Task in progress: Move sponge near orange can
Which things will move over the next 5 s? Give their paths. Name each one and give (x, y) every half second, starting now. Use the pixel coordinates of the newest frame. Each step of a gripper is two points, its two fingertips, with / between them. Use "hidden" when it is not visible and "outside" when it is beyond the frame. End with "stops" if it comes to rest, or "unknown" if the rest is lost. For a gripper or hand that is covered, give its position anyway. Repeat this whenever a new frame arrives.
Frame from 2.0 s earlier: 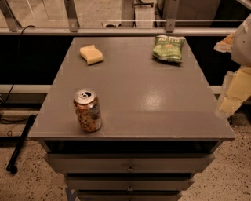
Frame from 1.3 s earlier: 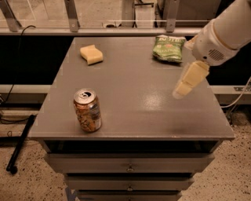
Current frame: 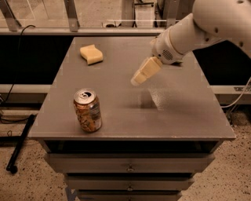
yellow sponge: (91, 55) (91, 55) (91, 55) (91, 55) (91, 55) (91, 55) (91, 53) (90, 51) (90, 49) (91, 51) (93, 54)
robot gripper with taped fingers: (134, 83)/(151, 42) (118, 78)/(136, 43) (101, 73)/(122, 44) (89, 69)/(111, 45) (86, 66)/(106, 46) (83, 63)/(102, 47) (84, 61)/(99, 47) (86, 58)/(97, 46) (87, 55)/(95, 46) (90, 58)/(96, 49) (92, 61)/(98, 51)

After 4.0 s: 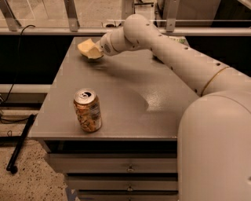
yellow sponge: (90, 49) (91, 51) (93, 54) (97, 60) (101, 64) (106, 69) (114, 76) (123, 86) (124, 96) (123, 103) (122, 111)
robot gripper with taped fingers: (87, 55)/(95, 46) (90, 58)/(96, 49) (92, 61)/(98, 51) (97, 68)/(103, 55) (102, 73)/(107, 59) (108, 77)/(111, 63) (117, 83)/(119, 69) (128, 93)/(127, 78) (130, 102)/(128, 87) (130, 109)/(126, 94) (129, 117)/(125, 100)

